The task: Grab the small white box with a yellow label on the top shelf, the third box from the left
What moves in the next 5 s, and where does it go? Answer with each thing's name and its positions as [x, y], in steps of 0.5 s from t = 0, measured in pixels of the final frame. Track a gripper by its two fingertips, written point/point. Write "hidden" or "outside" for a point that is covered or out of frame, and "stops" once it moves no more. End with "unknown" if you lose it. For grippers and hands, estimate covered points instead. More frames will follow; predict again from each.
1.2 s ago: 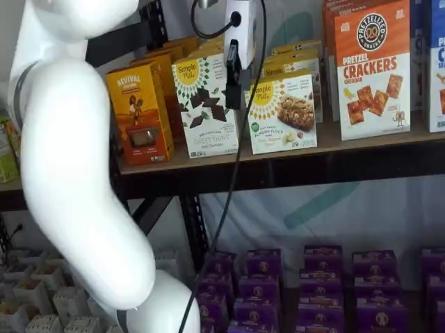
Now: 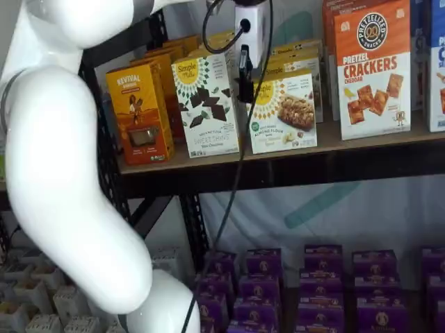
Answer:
small white and yellow almond flour bar box: [281, 112] [281, 112] [281, 112] [281, 112] [281, 112] [280, 112] [280, 113] [279, 113] [277, 113] [264, 120] [251, 127]
gripper: [246, 102]/[255, 75] [257, 107]/[264, 80] [259, 110]/[266, 92] [260, 110]/[267, 93] [260, 109]/[265, 96] [261, 108]/[265, 98] [261, 108]/[265, 98] [262, 107]/[265, 98] [259, 106]/[262, 99] [252, 105]/[255, 98] [236, 114]/[239, 107]

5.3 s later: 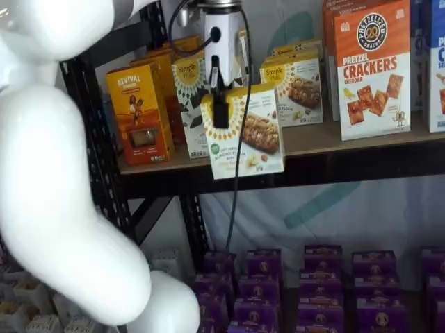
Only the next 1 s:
small white and yellow almond flour bar box: [243, 132] [227, 147] [222, 155]
gripper: [222, 124]/[226, 117] [206, 140]/[211, 132] [200, 148]/[205, 141]

